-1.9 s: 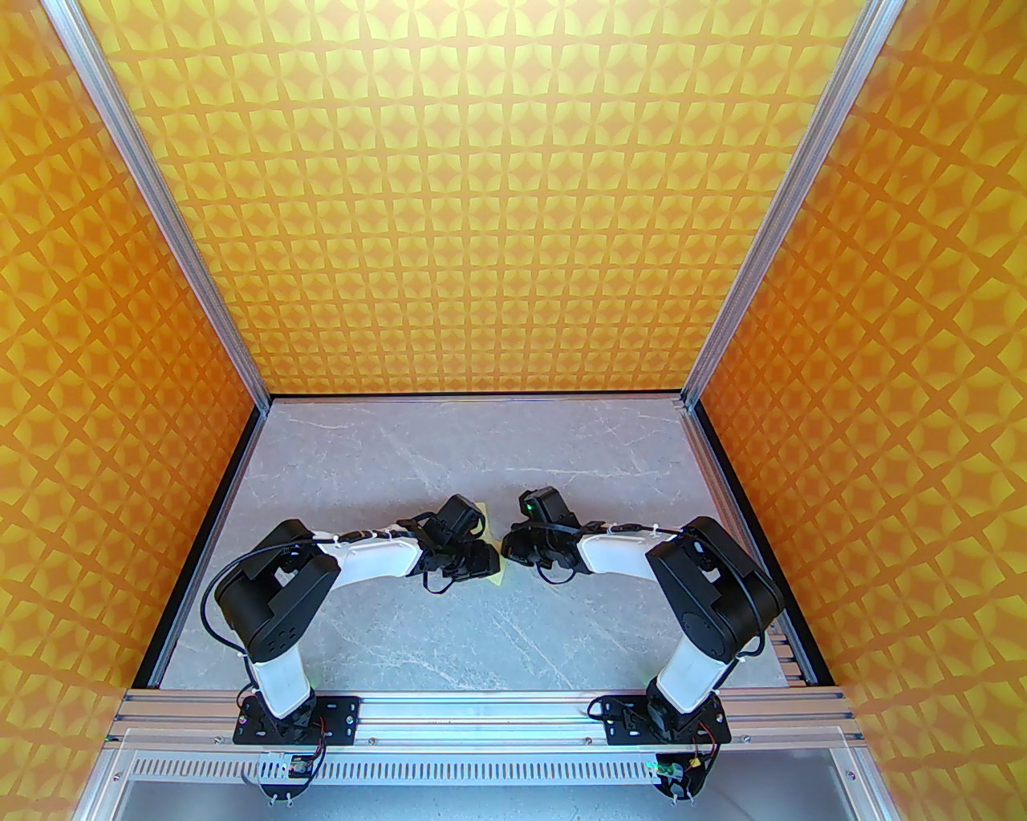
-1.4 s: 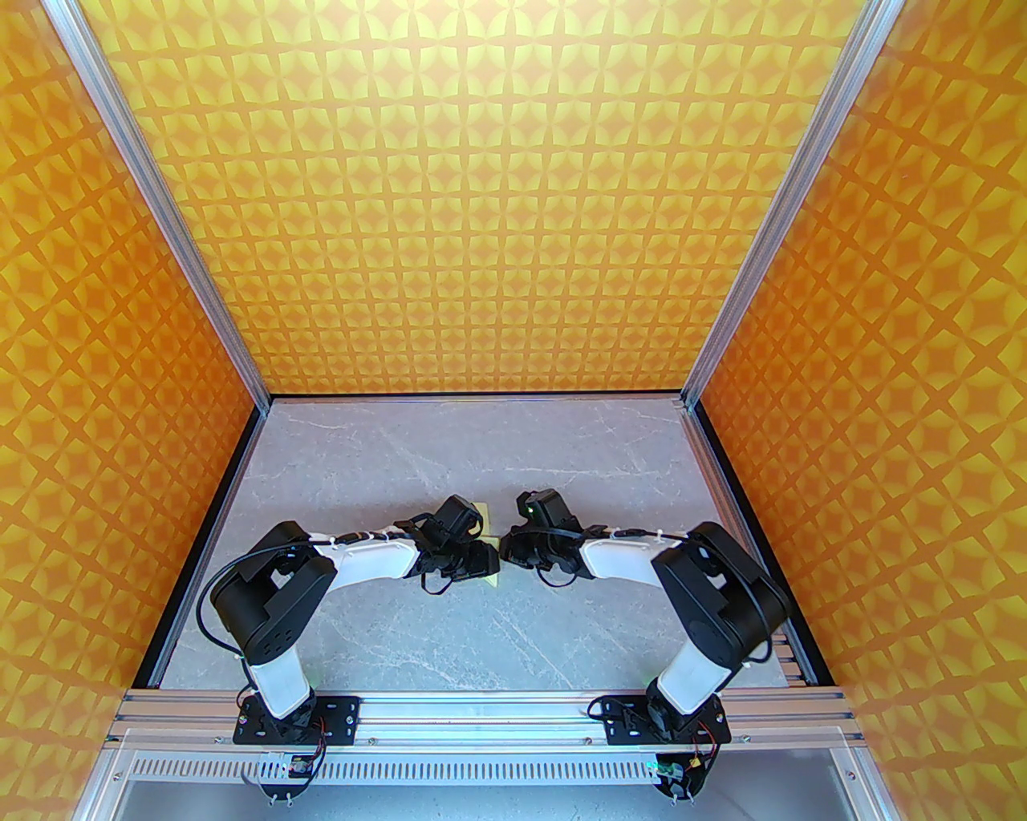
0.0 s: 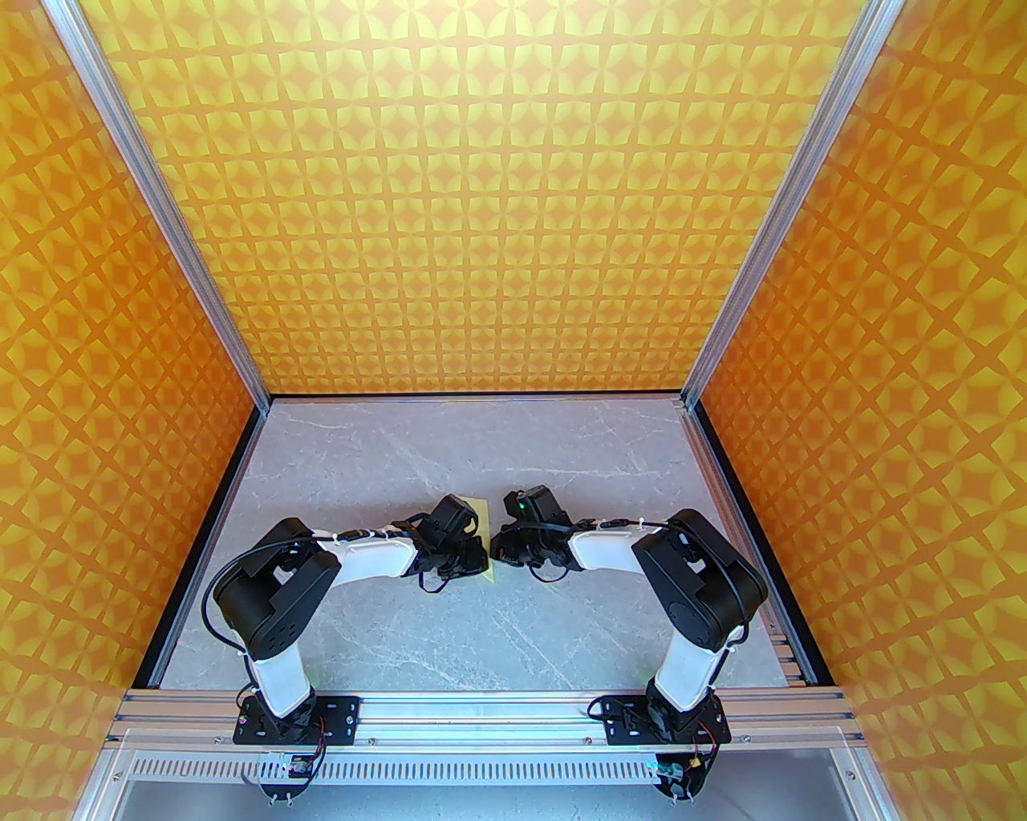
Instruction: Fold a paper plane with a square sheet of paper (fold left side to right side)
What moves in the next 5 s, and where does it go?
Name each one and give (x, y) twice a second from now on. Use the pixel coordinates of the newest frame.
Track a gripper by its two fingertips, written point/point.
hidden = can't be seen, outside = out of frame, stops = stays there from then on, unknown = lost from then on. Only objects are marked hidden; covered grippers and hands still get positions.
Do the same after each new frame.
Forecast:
left gripper: (486, 564)/(486, 558) (477, 553)/(476, 545) (472, 542)/(469, 532) (470, 539)/(468, 528) (469, 541)/(468, 531) (471, 541)/(470, 533) (473, 542)/(472, 534) (470, 540)/(469, 532) (467, 538)/(466, 529) (469, 534)/(467, 525) (478, 527)/(475, 519)

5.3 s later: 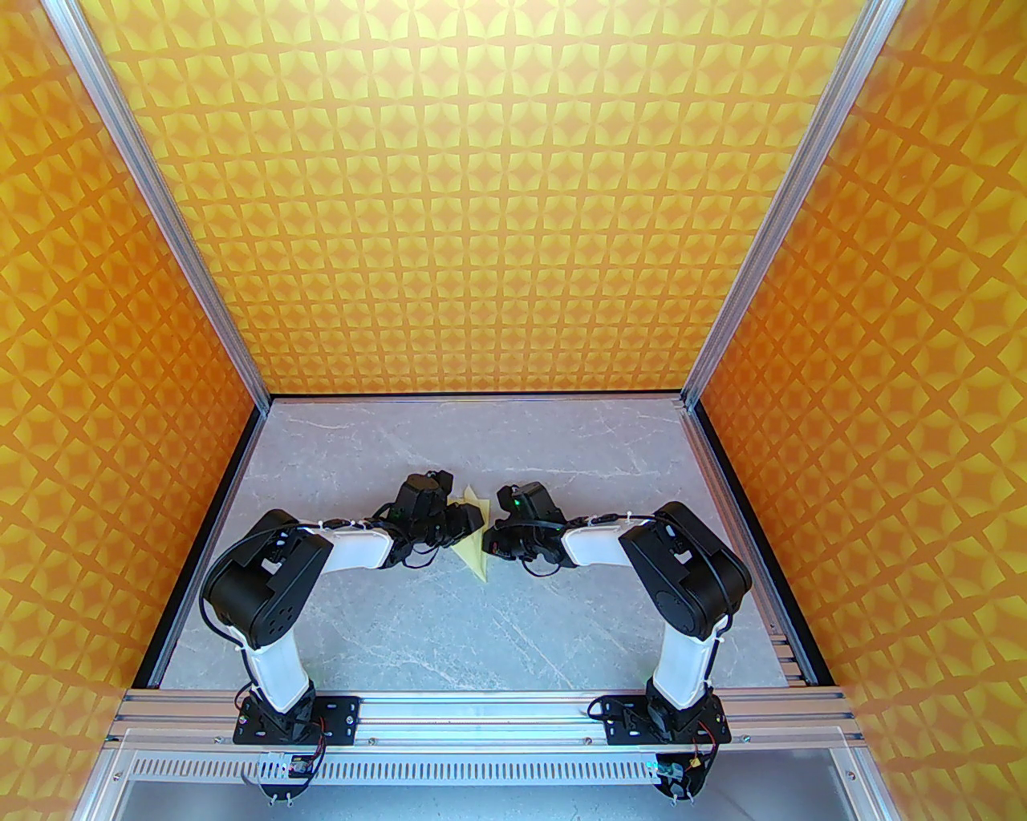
right gripper: (483, 548)/(483, 540) (483, 548)/(483, 540) (483, 548)/(483, 540) (484, 548)/(484, 540) (492, 542)/(492, 534) (497, 534)/(498, 526) (494, 530)/(496, 522) (492, 525)/(494, 517) stops

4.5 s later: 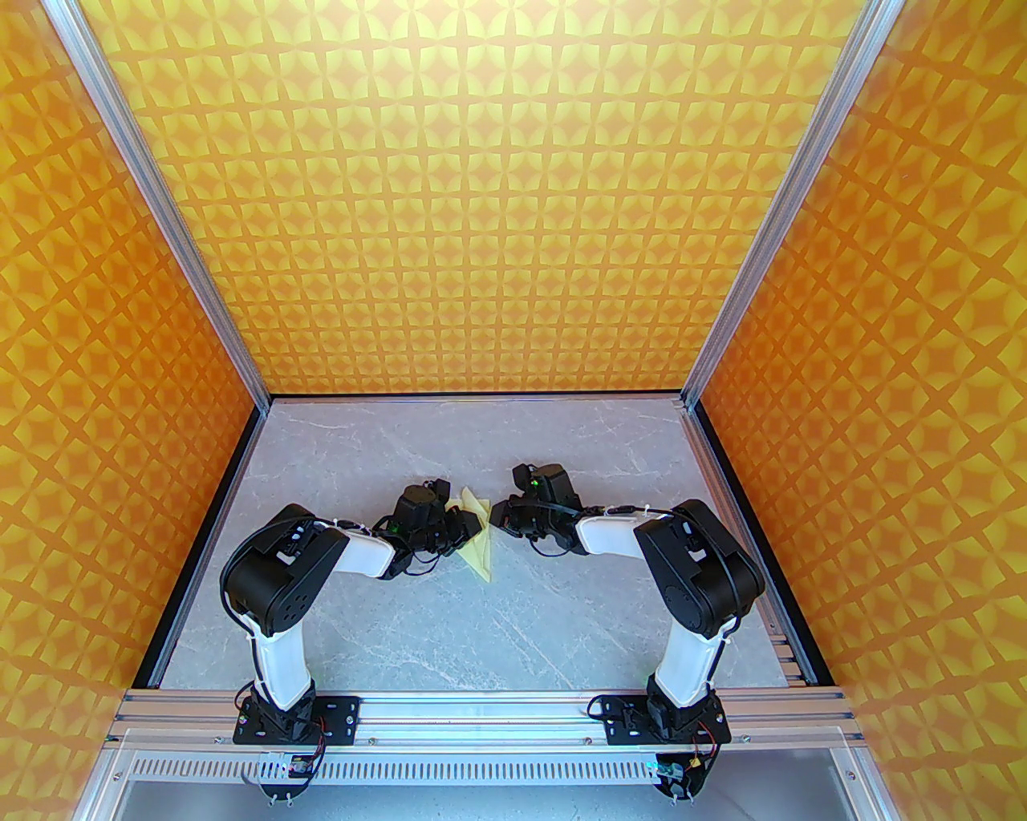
left gripper: (481, 529)/(478, 523) (482, 539)/(480, 532) (483, 548)/(482, 540) stops

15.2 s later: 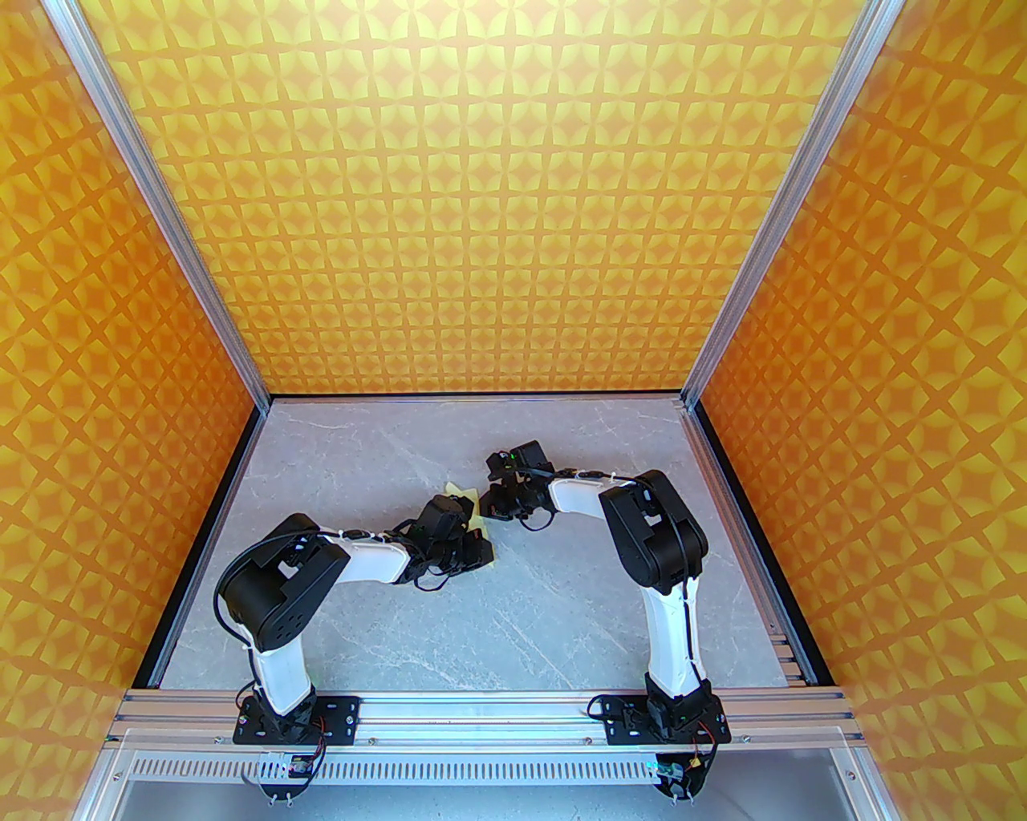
left gripper: (493, 558)/(491, 548) (493, 559)/(491, 550) (492, 546)/(490, 537) (489, 541)/(487, 532) (485, 531)/(483, 523) (477, 517)/(476, 509) stops
right gripper: (480, 513)/(480, 505) (480, 513)/(480, 505) (480, 513)/(480, 505) (480, 513)/(480, 505) (480, 513)/(480, 505) (480, 513)/(480, 505) (480, 513)/(480, 505) (479, 514)/(479, 506) (474, 519)/(474, 510) (471, 521)/(471, 511) (473, 544)/(473, 535)

